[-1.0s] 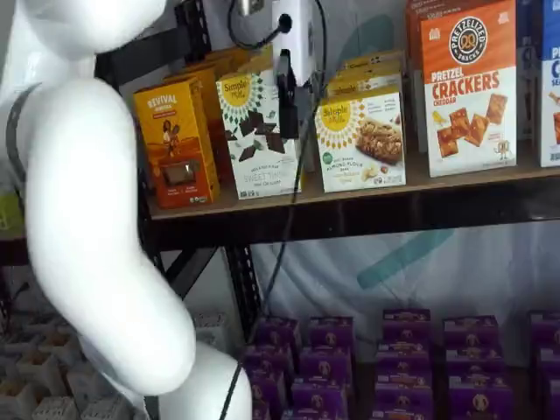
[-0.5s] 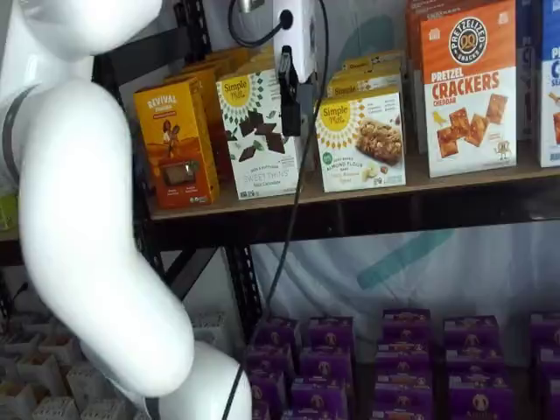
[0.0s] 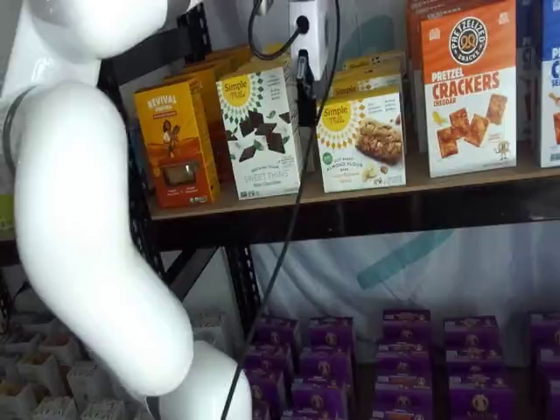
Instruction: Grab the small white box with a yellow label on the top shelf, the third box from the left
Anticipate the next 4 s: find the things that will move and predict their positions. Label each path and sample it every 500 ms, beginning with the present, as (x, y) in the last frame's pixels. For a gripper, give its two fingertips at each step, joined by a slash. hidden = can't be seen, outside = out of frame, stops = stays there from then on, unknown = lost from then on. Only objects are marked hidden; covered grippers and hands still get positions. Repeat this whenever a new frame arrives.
gripper: (309, 124)/(319, 92) (328, 122)/(335, 91) (337, 125)/(344, 99) (339, 130)/(346, 108) (336, 134)/(343, 115) (335, 136)/(340, 120) (335, 136)/(339, 122) (336, 134)/(339, 123) (331, 132)/(334, 124)

